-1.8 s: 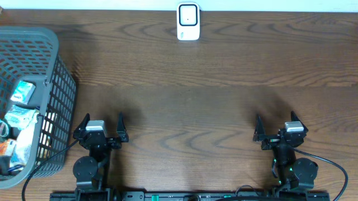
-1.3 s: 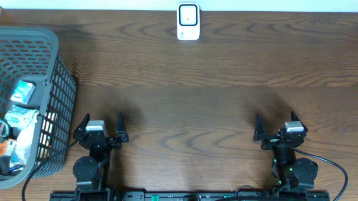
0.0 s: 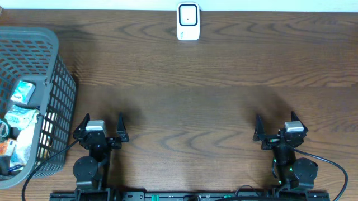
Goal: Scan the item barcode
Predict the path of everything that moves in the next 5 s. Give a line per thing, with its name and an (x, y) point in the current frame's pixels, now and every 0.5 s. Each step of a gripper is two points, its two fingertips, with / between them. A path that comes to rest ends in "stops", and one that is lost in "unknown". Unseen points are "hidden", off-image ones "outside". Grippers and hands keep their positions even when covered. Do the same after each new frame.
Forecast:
robot's left gripper: (89, 114)/(120, 114) (89, 114)/(120, 114) (89, 114)/(120, 114) (89, 114)/(120, 113) (66, 108)/(105, 106) (54, 82)/(98, 82) (99, 45)/(134, 63) (58, 41)/(95, 45) (4, 50)/(44, 36) outside outside

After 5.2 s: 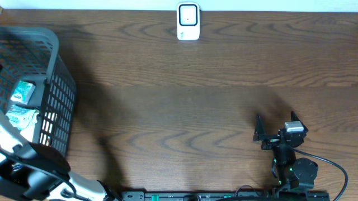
teal wipes packet: (21, 117) (21, 117) (21, 117) (22, 115) (18, 109) (10, 102) hidden (73, 21) (159, 45) (200, 90) (203, 93)
robot's left gripper: outside outside/(20, 94) (10, 119)/(33, 101) (17, 120)/(37, 105) (27, 114)/(30, 112) outside outside (94, 25)/(97, 24) (174, 53)/(177, 52) (195, 76)/(205, 76) (160, 47)/(172, 45)

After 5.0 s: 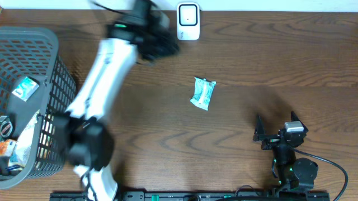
white and yellow snack bag: (31, 140) (31, 140) (31, 140) (31, 140) (32, 140) (32, 141) (38, 140) (44, 139) (49, 138) (49, 137) (49, 135)
small orange pack: (6, 148) hidden hidden hidden hidden hidden hidden hidden (14, 146) stops
robot's left gripper: (160, 47)/(172, 45) (11, 56)/(31, 41) outside/(4, 83) (23, 125)/(39, 110) (32, 134)/(53, 118) (39, 129)/(47, 123) (40, 117)/(41, 116) outside outside outside (4, 135)/(30, 111)

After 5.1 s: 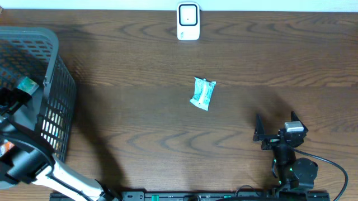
white and yellow snack bag: (49, 135) (49, 133) (49, 133) (49, 133) (49, 133) (49, 133) (40, 123) (4, 85) (69, 53) (142, 49) (179, 76)
robot's left gripper: (7, 135)/(32, 112) (25, 136)/(48, 115) (30, 134)/(51, 112) (9, 123)/(33, 97) (31, 129)/(49, 105) (46, 139)/(61, 116) (50, 128)/(51, 126) outside (26, 39)/(27, 38) (153, 45)/(155, 45) (179, 71)/(194, 74)

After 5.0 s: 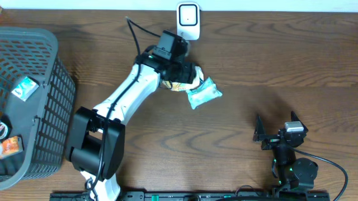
small orange pack: (11, 146) hidden hidden hidden (11, 146) hidden (7, 151) hidden (107, 53) (172, 64) (176, 60)
robot's left gripper: (180, 71)/(195, 74) (94, 21)/(116, 18) outside outside/(7, 118) (6, 145)/(14, 130) (11, 148)/(11, 146) (1, 139)/(1, 138) outside (111, 24)/(112, 24) (157, 49)/(158, 49) (109, 29)/(123, 25)

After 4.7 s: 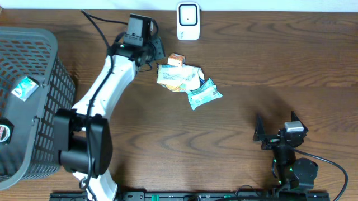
robot's left gripper: (153, 48)/(159, 47) (37, 31)/(57, 20) outside (12, 98)/(33, 94) (14, 91)/(34, 89) (17, 89)/(33, 88) (21, 89)/(30, 89) (22, 91)/(32, 90) (16, 83)/(17, 82) outside (68, 23)/(69, 23)

